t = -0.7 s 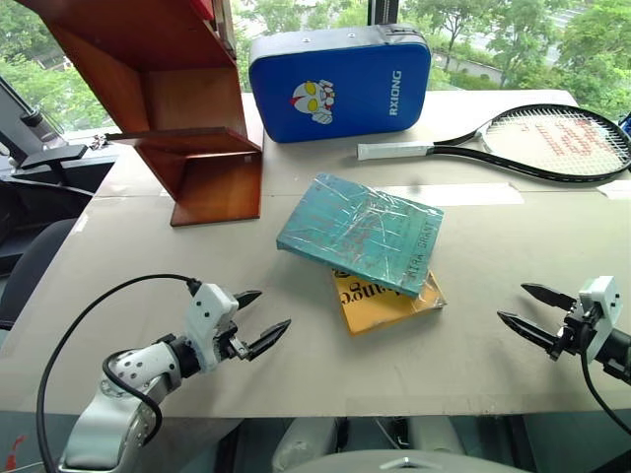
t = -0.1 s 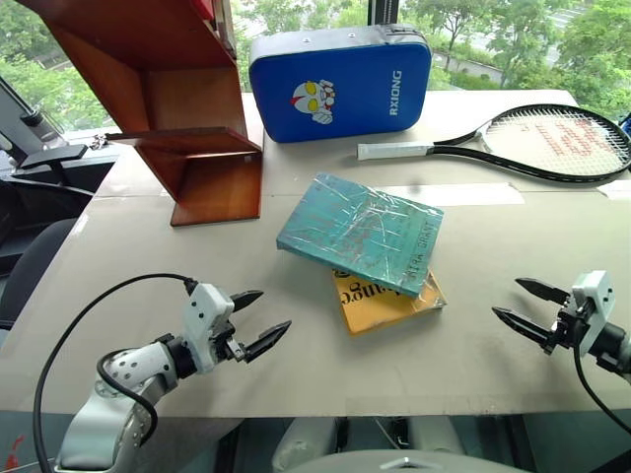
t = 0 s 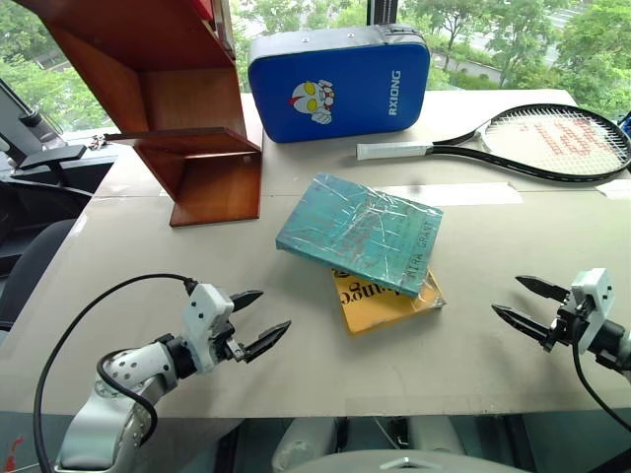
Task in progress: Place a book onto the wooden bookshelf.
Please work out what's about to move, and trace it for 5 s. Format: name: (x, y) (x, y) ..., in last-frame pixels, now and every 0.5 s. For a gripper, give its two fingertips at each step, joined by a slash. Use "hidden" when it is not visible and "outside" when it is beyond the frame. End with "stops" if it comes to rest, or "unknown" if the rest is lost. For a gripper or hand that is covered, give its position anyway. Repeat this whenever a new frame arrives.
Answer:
teal book: (363, 232) (354, 232) (345, 233) (332, 239) (317, 250) (312, 253) (316, 251) (321, 249) (327, 207) (312, 138) (252, 123)
yellow book: (376, 260) (368, 261) (360, 261) (355, 262) (352, 266) (352, 266) (360, 265) stops
left gripper: (264, 293)/(292, 321) (257, 264)/(277, 302) (247, 239)/(263, 283) (240, 230)/(257, 274) (246, 235)/(262, 278) (245, 243)/(260, 286) (271, 271)/(273, 294) (300, 281)/(290, 291) (316, 242)/(305, 254) (295, 191)/(286, 201) (233, 151)/(228, 164)
right gripper: (515, 277)/(491, 305) (466, 214)/(453, 229) (425, 187)/(420, 194) (404, 219)/(403, 226) (395, 260)/(396, 267) (386, 252)/(385, 258) (422, 248)/(417, 278) (463, 234)/(452, 284) (484, 198)/(468, 251) (489, 155)/(470, 204) (483, 133)/(461, 177)

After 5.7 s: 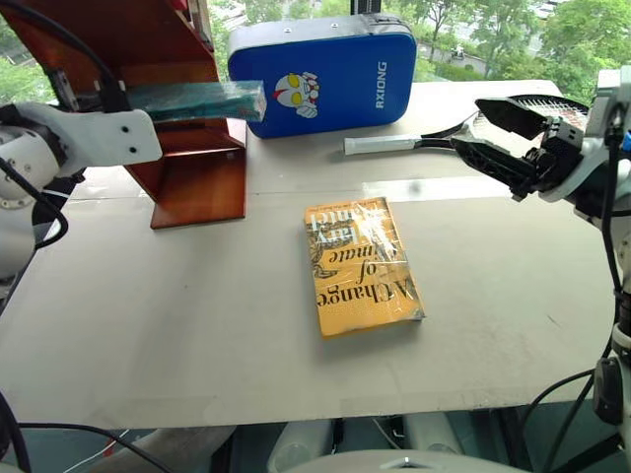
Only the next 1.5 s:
teal book: (170, 102) (172, 115) stops
left gripper: (146, 95)/(146, 112) (185, 162)/(197, 184) (241, 232)/(269, 257) (266, 282)/(300, 305)
right gripper: (475, 102)/(450, 139) (482, 152)/(456, 185) (491, 214)/(464, 243) (498, 263)/(471, 288)

